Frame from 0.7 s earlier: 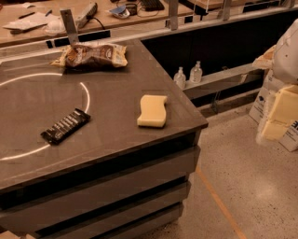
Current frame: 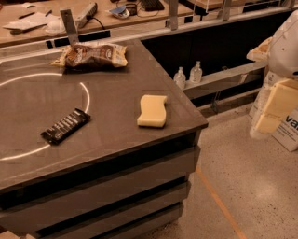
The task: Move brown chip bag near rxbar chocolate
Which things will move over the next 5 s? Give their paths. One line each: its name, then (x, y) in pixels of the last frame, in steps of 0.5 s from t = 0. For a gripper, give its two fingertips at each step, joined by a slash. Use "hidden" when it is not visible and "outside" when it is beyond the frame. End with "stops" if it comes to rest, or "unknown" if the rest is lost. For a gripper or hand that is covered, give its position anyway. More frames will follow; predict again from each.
robot gripper: (255, 135)/(248, 56) (219, 115)/(223, 43) (179, 94)/(190, 31) (153, 82)/(169, 26) (138, 77)/(160, 28) (128, 76)/(156, 33) (118, 75)/(144, 38) (107, 74)/(130, 42) (104, 74)/(123, 44) (105, 71)/(119, 45) (108, 63)/(115, 47)

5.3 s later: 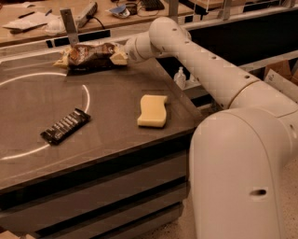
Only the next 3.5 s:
brown chip bag: (93, 56) (92, 60) (86, 70) (75, 88) (69, 97) (71, 100) stops
robot gripper: (111, 58)/(113, 49) (111, 53)/(113, 47) (108, 56)/(110, 51) (100, 74)/(103, 69) (96, 84)/(99, 78) (91, 96)/(102, 77) (91, 108)/(116, 69) (120, 98)/(154, 58)

